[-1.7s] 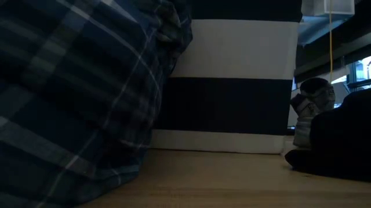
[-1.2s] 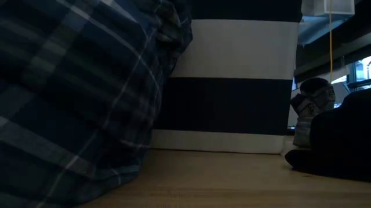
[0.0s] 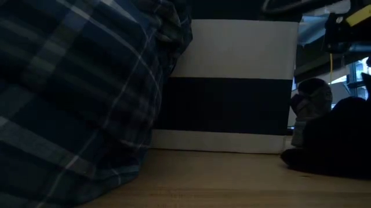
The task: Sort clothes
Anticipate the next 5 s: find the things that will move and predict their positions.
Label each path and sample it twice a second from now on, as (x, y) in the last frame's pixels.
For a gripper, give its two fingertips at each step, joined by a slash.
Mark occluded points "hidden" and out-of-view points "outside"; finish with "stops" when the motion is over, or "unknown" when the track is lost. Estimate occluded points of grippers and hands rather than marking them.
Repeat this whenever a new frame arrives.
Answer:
black garment: (338, 142) (344, 84) (345, 78) hidden hidden hidden hidden hidden hidden hidden hidden
grey bundled socks: (312, 113) (307, 117) (297, 117) stops

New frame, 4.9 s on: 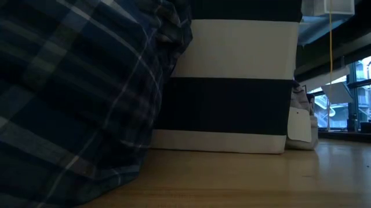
grey bundled socks: (297, 118) (297, 118) (297, 118) (297, 118) (297, 120) (297, 124) (299, 122) (310, 97) (320, 27) hidden hidden
striped fabric bin: (191, 74) (191, 74) (191, 74) (191, 74) (190, 74) (187, 75) (184, 75) stops
right gripper: outside outside outside (337, 93)/(345, 87) (313, 107)/(318, 101) (294, 116)/(299, 112) (280, 119)/(285, 116) (283, 97)/(288, 95) (294, 23)/(299, 22) outside outside

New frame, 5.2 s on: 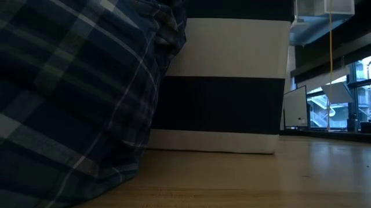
blue plaid garment: (80, 95) (80, 95) (80, 95) (80, 95) (80, 95) (80, 95) (80, 96) (80, 108) (77, 135) (78, 106) (82, 72)
left gripper: outside outside outside outside outside outside outside (38, 38)/(126, 43) (54, 97)/(92, 97) outside outside

